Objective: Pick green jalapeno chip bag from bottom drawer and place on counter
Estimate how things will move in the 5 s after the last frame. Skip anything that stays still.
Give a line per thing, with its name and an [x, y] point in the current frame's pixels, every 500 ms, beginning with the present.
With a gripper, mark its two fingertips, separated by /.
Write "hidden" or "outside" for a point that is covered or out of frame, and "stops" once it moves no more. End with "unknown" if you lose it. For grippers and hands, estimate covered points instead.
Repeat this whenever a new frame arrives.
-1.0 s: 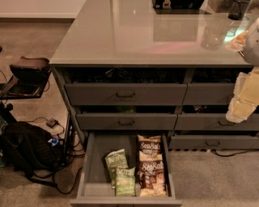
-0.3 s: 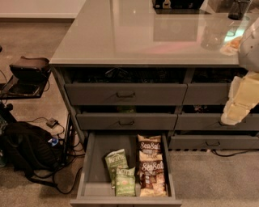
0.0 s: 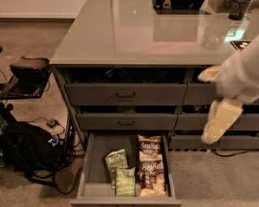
white robot gripper with yellow fingers: [206, 141]/[199, 77] [173, 169]/[169, 115] [151, 176]/[152, 130] [137, 177]/[142, 137] [131, 175]/[137, 140] [127, 177]/[134, 142] [121, 180]/[130, 147] [116, 184]/[126, 153] [112, 188]/[122, 159] [109, 190]/[120, 163] [109, 189]/[120, 165]

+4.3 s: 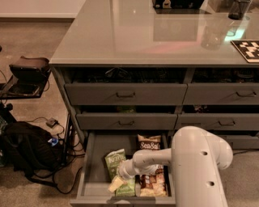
green jalapeno chip bag: [125, 182] [125, 182] [125, 182] [125, 182] [125, 182] [125, 182] [126, 183] [125, 184] [126, 186] [127, 188] [134, 182]
green jalapeno chip bag: [118, 168] [118, 168] [118, 168] [118, 168] [118, 168] [118, 168] [118, 168] [115, 171] [115, 174] [115, 177] [115, 178]
gray drawer: [126, 169] [126, 169] [126, 169] [126, 169] [126, 169] [126, 169] [126, 169] [126, 170] [126, 171] [126, 174] [126, 174]
white robot gripper with yellow fingers: [110, 191]/[121, 163] [109, 190]/[120, 164] [108, 188]/[120, 166] [108, 188]/[120, 167] [108, 188]/[120, 167] [108, 189]/[120, 167] [111, 188]/[121, 169] [115, 185]/[120, 174] [117, 183]/[121, 175] [119, 183]/[122, 175] [126, 176]/[130, 168]

